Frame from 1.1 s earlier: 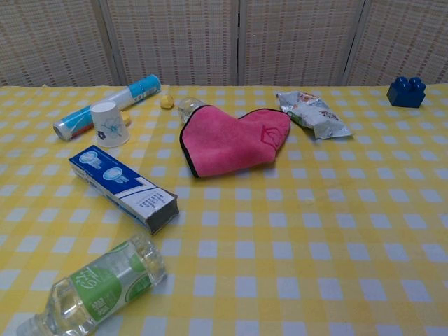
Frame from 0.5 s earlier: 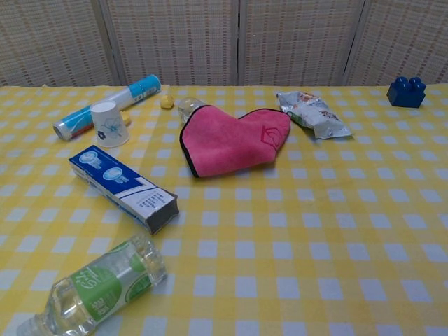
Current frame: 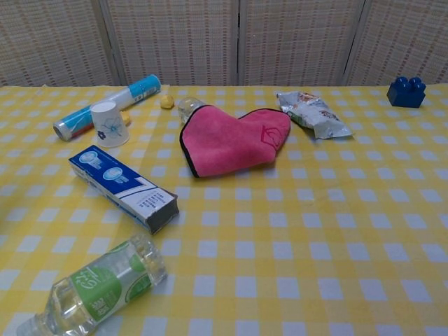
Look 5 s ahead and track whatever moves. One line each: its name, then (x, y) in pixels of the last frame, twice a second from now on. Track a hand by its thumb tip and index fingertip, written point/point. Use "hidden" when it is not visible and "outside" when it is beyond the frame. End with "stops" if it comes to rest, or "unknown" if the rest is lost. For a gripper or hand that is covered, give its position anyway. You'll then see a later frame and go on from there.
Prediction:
blue and white toothpaste box: (124, 188) (124, 188) (124, 188) (124, 188) (124, 188) (120, 188) (94, 176) (46, 154) (17, 136) (0, 115) (5, 117)
small patterned toothpaste tube with white cap: hidden hidden hidden hidden hidden hidden hidden hidden (68, 171) (67, 172) (61, 181)
five-fingered robot hand: outside (15, 167)/(71, 103) (56, 178)/(117, 130) (74, 183)/(133, 144) (76, 190)/(131, 159) (83, 189)/(122, 165) (56, 174)/(90, 151) (0, 145)/(32, 125) (0, 129)/(2, 113) outside outside

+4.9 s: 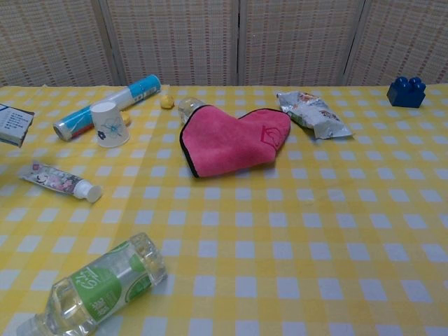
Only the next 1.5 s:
blue and white toothpaste box: (0, 112) (25, 136) (59, 187) (72, 203)
five-fingered robot hand: outside outside (8, 194)/(43, 158) (2, 175)/(16, 112)

